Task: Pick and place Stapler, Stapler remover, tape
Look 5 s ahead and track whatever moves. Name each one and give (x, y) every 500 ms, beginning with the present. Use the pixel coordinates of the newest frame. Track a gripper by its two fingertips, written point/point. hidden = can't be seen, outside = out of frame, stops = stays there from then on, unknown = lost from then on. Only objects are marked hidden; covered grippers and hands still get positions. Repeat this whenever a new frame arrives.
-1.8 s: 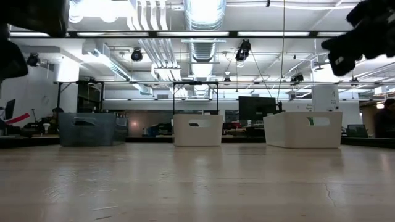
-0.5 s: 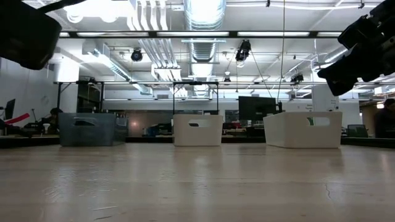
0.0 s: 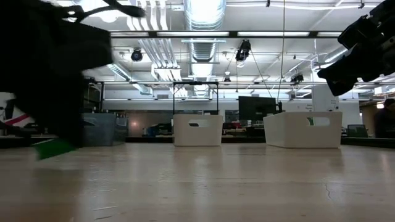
small green object: (56, 148) (127, 117) (119, 107) (112, 96) hidden hidden hidden hidden hidden hidden hidden
robot's left gripper: (77, 137)/(82, 137) (131, 111)/(136, 112) (121, 76)/(125, 77) (108, 89)/(115, 90) (108, 86)/(124, 88) (148, 66)/(162, 65) (215, 32)/(231, 18) (301, 52)/(340, 33) (359, 107)/outside (381, 135)/outside (382, 159)/outside

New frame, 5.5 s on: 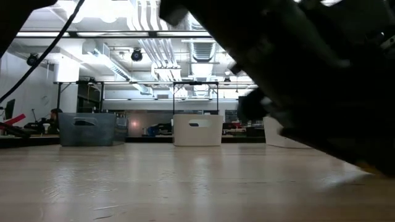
yellow staple remover: (376, 164) (301, 137) (231, 97) (172, 52) (131, 48) (108, 78) (93, 99) (92, 109) (94, 119) (93, 127) (92, 135)
robot's left gripper: (354, 151)/(371, 154) (276, 110)/(284, 112) (214, 96)/(218, 100) (163, 36)/(167, 37) (121, 45)/(124, 44) (103, 75)/(107, 74) (91, 96)/(96, 97) (92, 101)/(98, 101) (89, 105)/(102, 106) (99, 94)/(113, 95) (109, 84)/(122, 83)

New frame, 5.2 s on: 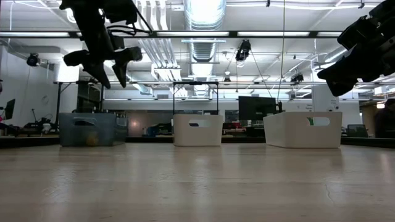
robot's left gripper: (109, 84)/(123, 83) (147, 51)/(156, 44) (147, 54)/(147, 53) (114, 52)/(114, 51) (99, 73)/(99, 73) stops

